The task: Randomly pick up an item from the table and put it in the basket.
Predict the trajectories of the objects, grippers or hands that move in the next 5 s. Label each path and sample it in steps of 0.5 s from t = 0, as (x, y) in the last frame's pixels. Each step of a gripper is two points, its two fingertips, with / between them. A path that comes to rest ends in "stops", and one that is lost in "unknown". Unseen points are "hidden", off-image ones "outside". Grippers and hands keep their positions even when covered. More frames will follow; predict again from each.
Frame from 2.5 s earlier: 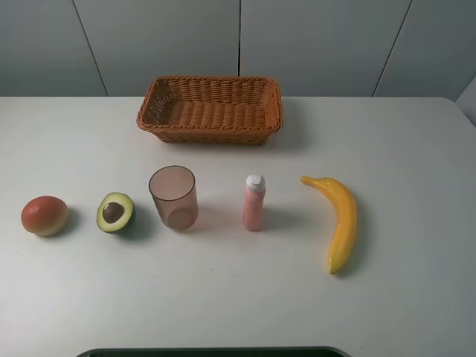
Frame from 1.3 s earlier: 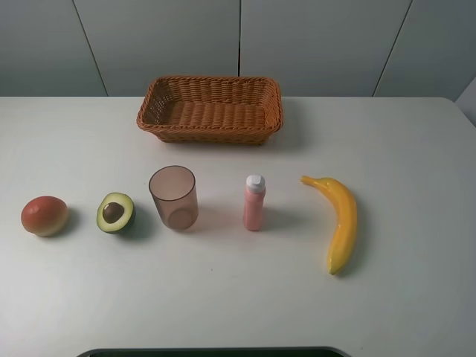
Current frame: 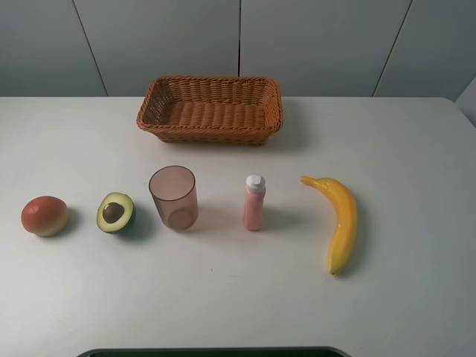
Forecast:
yellow banana: (341, 219) (341, 219) (341, 219) (341, 219) (341, 219) (339, 222) (339, 224) (342, 147) (292, 21) (208, 66) (209, 97)
black robot gripper: outside outside outside (320, 200)/(374, 196) (316, 215)/(369, 210) (323, 224)/(360, 219) (332, 223)/(356, 218) (333, 149)/(358, 143) (284, 25)/(303, 18) (213, 91)/(222, 79) (213, 121)/(222, 107)

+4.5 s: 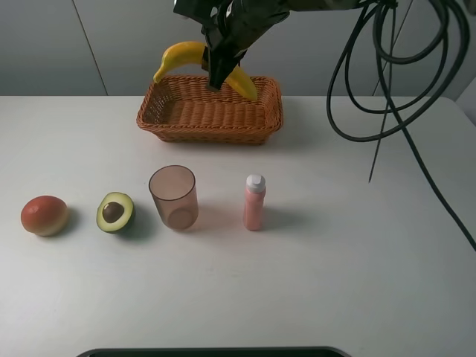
yellow banana: (207, 65) (209, 96) (211, 110) stops
black robot gripper: (213, 90)/(222, 78) (213, 120)/(222, 106) (213, 122)/(222, 108) (233, 61)/(247, 51) outside outside outside outside outside outside outside

